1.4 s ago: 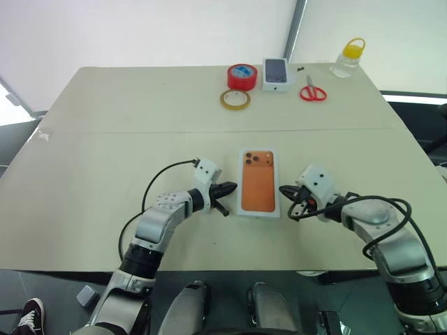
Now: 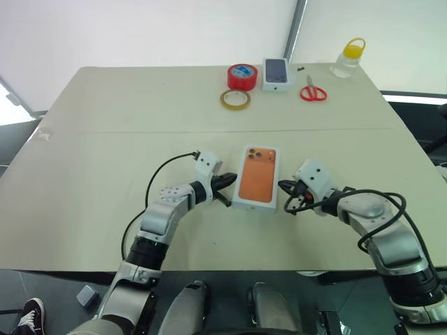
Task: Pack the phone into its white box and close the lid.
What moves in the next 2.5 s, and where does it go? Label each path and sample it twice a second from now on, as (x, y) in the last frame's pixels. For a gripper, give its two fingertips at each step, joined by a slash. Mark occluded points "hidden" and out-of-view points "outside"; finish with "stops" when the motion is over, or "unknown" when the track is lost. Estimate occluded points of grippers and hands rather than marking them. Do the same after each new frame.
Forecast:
left gripper: (236, 174)/(237, 177) (236, 178)/(237, 180) (240, 165)/(242, 167) (237, 155)/(241, 159) (190, 161)/(203, 170) (143, 167)/(164, 182)
right gripper: (279, 182)/(278, 184) (278, 187)/(277, 189) (279, 177)/(277, 179) (276, 162)/(273, 166) (296, 157)/(285, 171) (316, 151)/(298, 176)

